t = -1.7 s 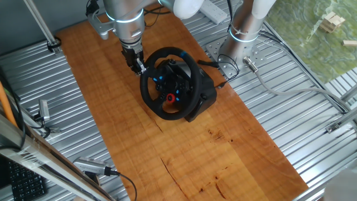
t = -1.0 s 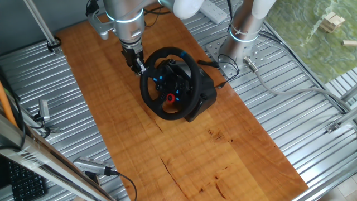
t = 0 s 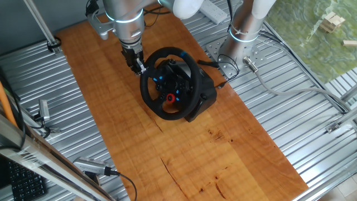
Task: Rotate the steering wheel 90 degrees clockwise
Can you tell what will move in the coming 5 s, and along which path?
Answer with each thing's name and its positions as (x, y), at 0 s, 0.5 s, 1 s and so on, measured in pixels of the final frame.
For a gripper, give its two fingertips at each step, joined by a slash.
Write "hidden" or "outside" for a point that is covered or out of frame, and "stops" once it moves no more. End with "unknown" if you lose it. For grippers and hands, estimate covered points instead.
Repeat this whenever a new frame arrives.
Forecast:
gripper: (137, 74)/(137, 74) (137, 74)/(137, 74) (137, 74)/(137, 74) (138, 74)/(138, 74) (137, 74)/(137, 74) (141, 71)/(141, 71) (148, 67)/(148, 67) (151, 57)/(151, 57) (151, 55)/(151, 55) (151, 54)/(151, 54) (153, 46)/(153, 46)

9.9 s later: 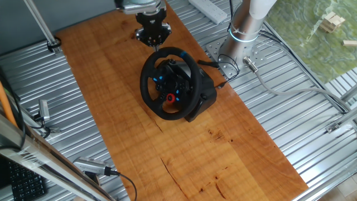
gripper: (156, 49)/(156, 49) (156, 49)/(156, 49) (159, 46)/(154, 52) (160, 43)/(154, 54) (161, 42)/(155, 54) (163, 41)/(157, 53) (163, 41)/(157, 53) (163, 42)/(157, 53) (163, 41)/(157, 53) (163, 41)/(157, 54) (166, 39)/(160, 52)

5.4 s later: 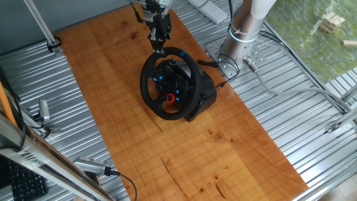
gripper: (168, 39)/(162, 51) (170, 42)/(164, 54) (170, 43)/(164, 54) (169, 46)/(165, 52) (169, 46)/(166, 51) (171, 46)/(167, 51) (173, 46)/(169, 51) (175, 46)/(170, 51) (177, 47)/(172, 51) (179, 48)/(174, 52) (181, 50)/(175, 53)

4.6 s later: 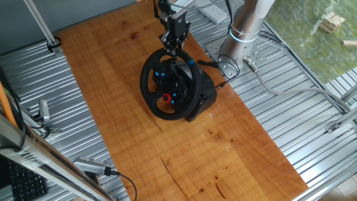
gripper: (179, 48)/(174, 52) (181, 50)/(176, 54) (182, 50)/(176, 54) (182, 50)/(176, 54) (182, 50)/(176, 53) (180, 50)/(178, 51) (179, 50)/(179, 50) (179, 50)/(179, 50) (179, 51)/(179, 51) (180, 51)/(180, 51) (184, 55)/(184, 55)

